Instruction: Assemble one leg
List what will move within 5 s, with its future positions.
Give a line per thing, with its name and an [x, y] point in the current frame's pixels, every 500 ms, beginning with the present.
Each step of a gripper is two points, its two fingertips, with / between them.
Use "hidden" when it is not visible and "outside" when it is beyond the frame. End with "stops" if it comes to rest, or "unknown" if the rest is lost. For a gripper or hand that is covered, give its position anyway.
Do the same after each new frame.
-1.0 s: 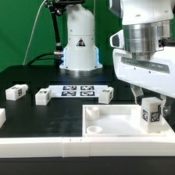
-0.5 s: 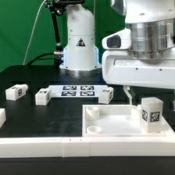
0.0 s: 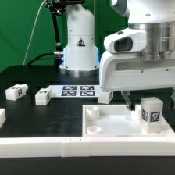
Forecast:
white table leg with tags: [151, 115] [152, 115] [151, 115] [150, 114] [150, 113] [150, 113] [150, 113] [149, 113] [148, 113] [147, 114] [140, 114]
white square tabletop: [122, 122] [122, 122] [122, 122] [121, 121] [121, 120] [121, 120] [121, 120] [120, 120] [120, 120] [119, 120] [114, 120]
gripper: [134, 110]/[166, 107] [143, 110]/[156, 108] [143, 109]/[157, 108] [144, 105]/[157, 108] [148, 105]/[157, 109] [139, 104]/[165, 111] [136, 106]/[169, 109] [132, 110]/[163, 107] [141, 109]/[154, 108] [140, 109]/[155, 109] [127, 107]/[140, 111]

